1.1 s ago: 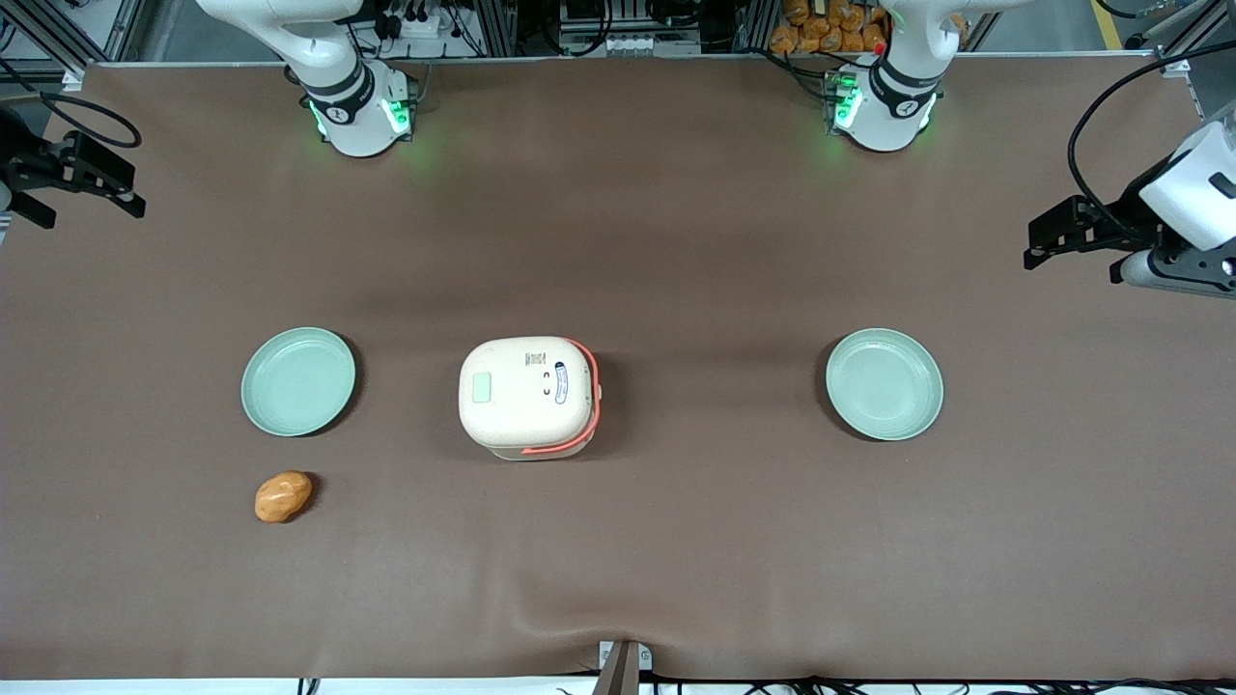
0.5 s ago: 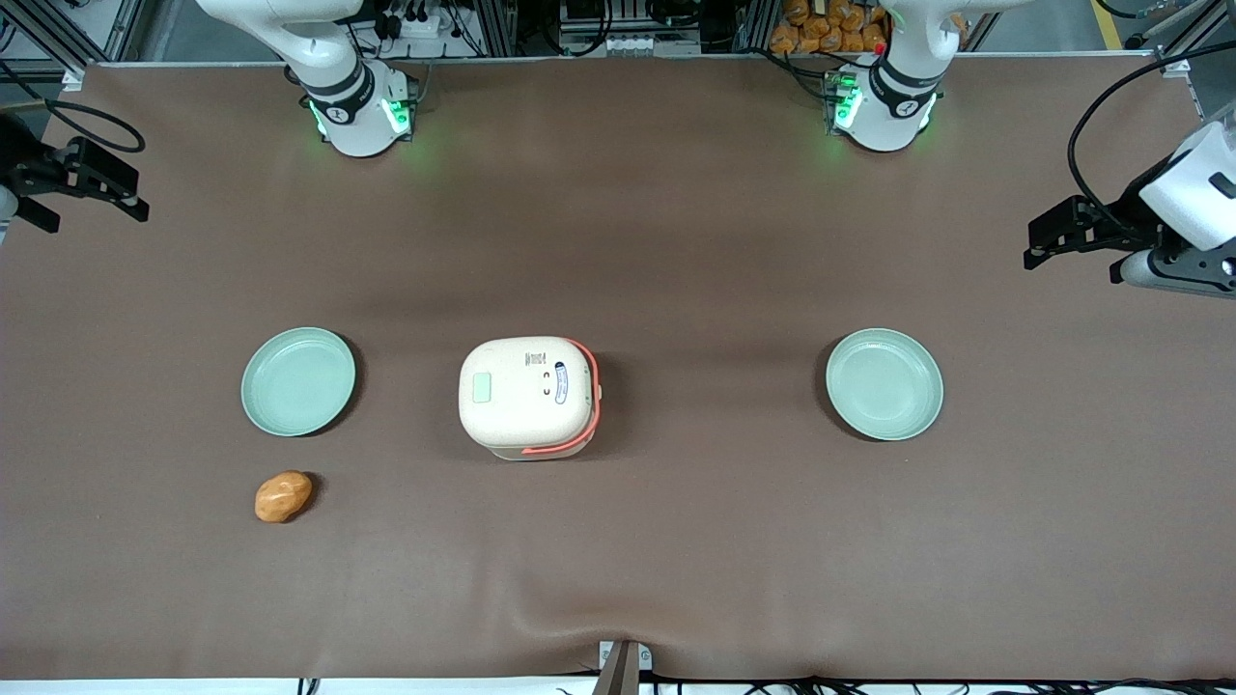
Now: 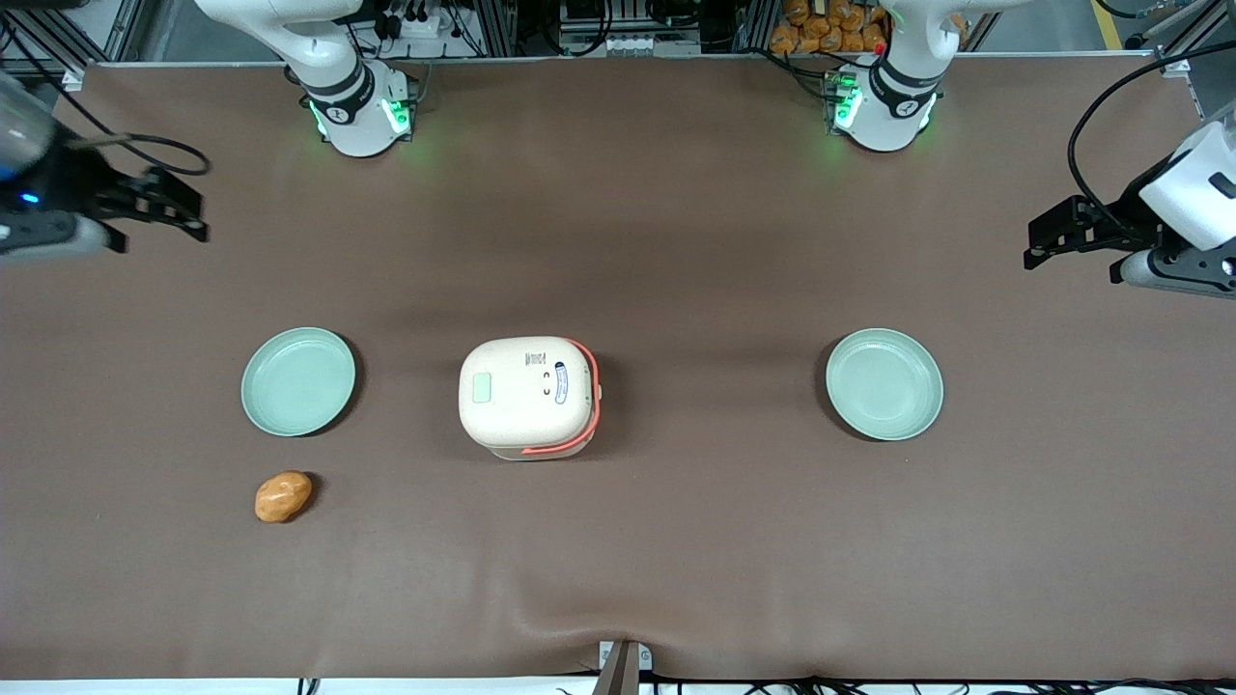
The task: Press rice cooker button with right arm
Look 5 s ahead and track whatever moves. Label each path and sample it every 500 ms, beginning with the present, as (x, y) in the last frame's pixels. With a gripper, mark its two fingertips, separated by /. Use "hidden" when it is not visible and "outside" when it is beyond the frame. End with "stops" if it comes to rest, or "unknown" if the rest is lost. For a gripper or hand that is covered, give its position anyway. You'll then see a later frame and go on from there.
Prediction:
white rice cooker lid: (525, 392) (525, 392) (525, 392) (525, 392) (525, 392) (525, 392) (525, 392) (525, 392) (525, 391) (525, 384) (570, 367)
gripper: (137, 248)/(211, 238) (302, 296)/(318, 294) (409, 351)/(409, 351) (443, 374)/(443, 374) (462, 385)/(462, 385) (474, 390)/(474, 390) (479, 390)/(480, 390) (482, 394)/(482, 394) (483, 395)/(483, 395) (460, 376)/(463, 376) (346, 325)/(401, 328)

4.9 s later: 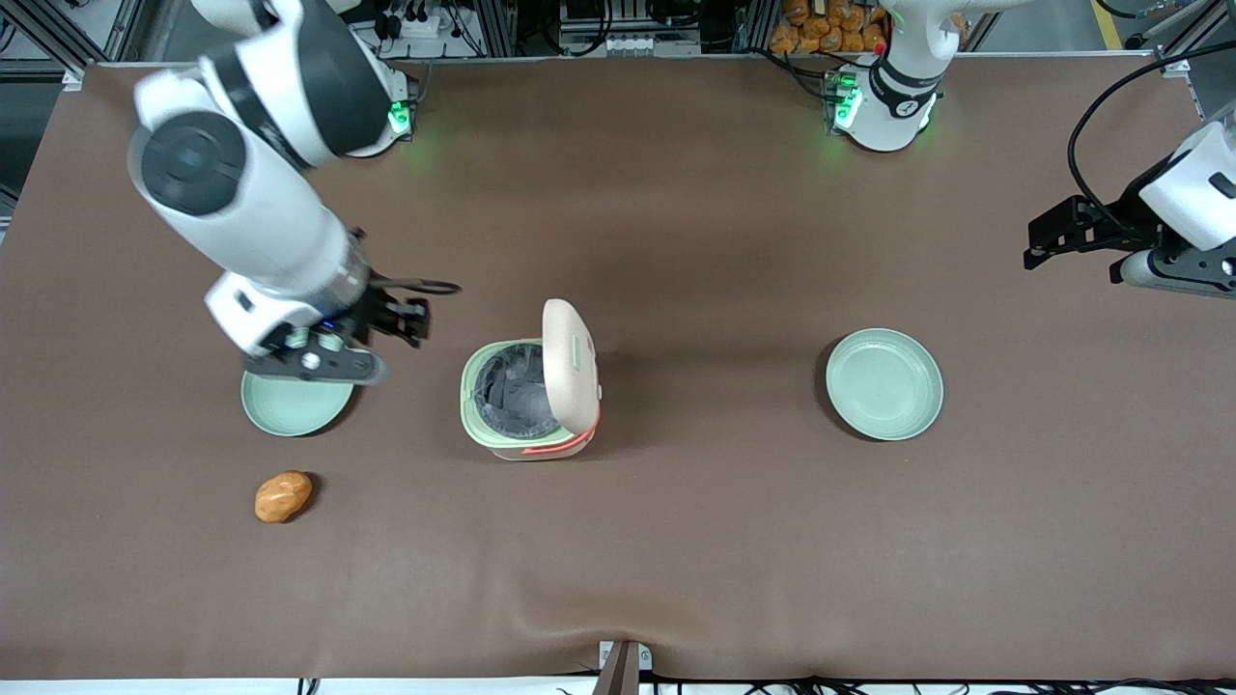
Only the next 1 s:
gripper: (374, 339)/(417, 341) (223, 277)/(302, 281) (63, 258)/(146, 252)

